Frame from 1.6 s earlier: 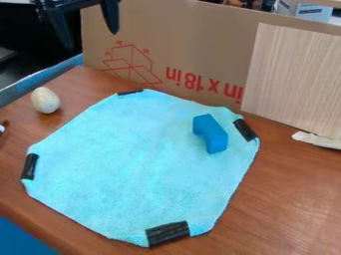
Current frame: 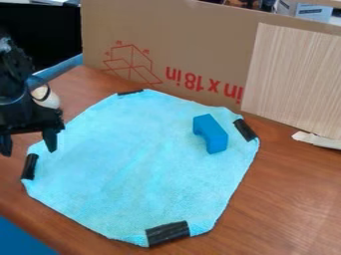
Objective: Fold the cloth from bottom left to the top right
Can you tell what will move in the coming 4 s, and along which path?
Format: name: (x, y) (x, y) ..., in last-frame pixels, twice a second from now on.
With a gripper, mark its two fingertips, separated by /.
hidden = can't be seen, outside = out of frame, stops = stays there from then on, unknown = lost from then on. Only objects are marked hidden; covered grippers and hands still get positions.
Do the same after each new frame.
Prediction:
light blue cloth with black taped corners: (142, 164) (142, 164) (142, 164) (147, 164) (165, 164) (175, 161) (180, 159) (186, 154) (193, 149)
black robot gripper: (7, 156)/(52, 152) (4, 171)/(44, 168) (14, 176)/(41, 174) (43, 169)/(52, 169) (111, 140)/(119, 138) (163, 134)/(170, 132) (188, 120)/(196, 118) (201, 119)/(216, 115) (215, 117)/(236, 112)

